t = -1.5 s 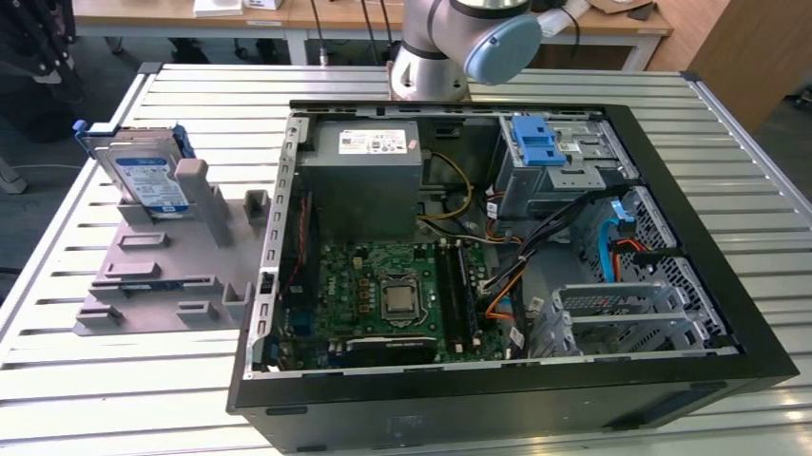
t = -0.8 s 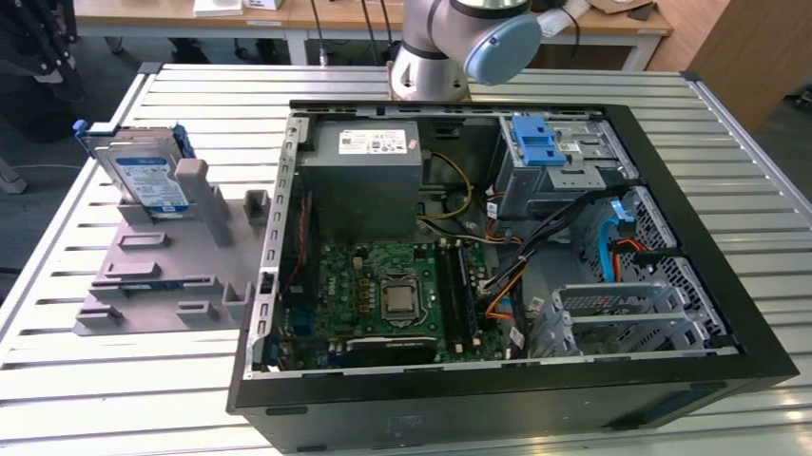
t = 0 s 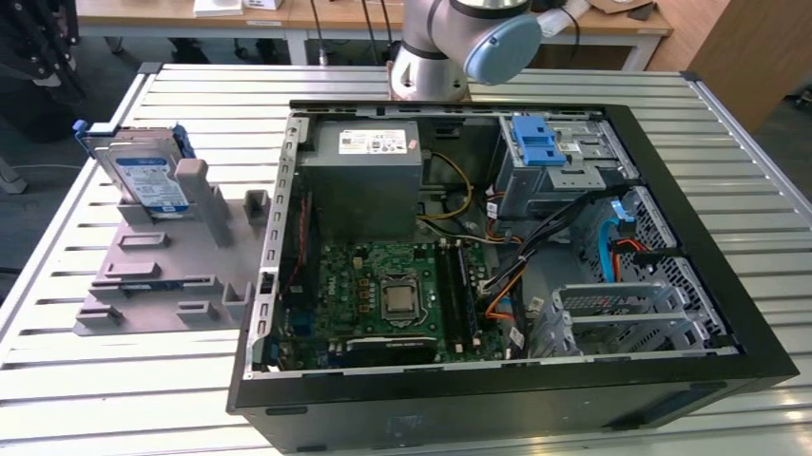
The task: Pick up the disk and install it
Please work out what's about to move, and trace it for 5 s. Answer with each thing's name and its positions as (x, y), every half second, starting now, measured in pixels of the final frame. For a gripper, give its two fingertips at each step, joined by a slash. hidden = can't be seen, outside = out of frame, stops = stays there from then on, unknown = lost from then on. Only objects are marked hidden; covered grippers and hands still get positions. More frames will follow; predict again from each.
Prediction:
gripper: (76, 98)/(72, 103) (80, 94)/(69, 107) (84, 90)/(65, 113) (88, 92)/(68, 119) (90, 94)/(70, 120) (92, 95)/(72, 122) (96, 100)/(77, 127) (100, 102)/(81, 128) (103, 104)/(82, 134) (106, 109)/(87, 139) (109, 112)/(90, 142)

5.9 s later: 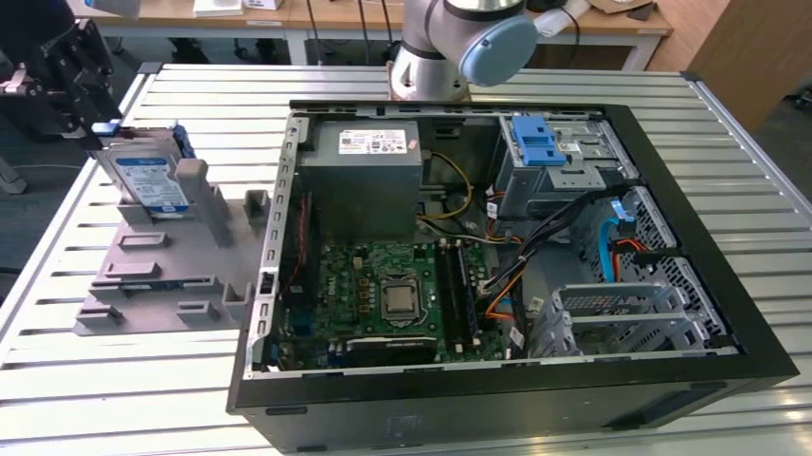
gripper: (112, 120)/(94, 149) (116, 126)/(98, 155) (118, 130)/(100, 158) (118, 130)/(101, 158) (118, 135)/(104, 159) (121, 139)/(106, 163) (122, 142)/(108, 166) (124, 144)/(110, 169) stops

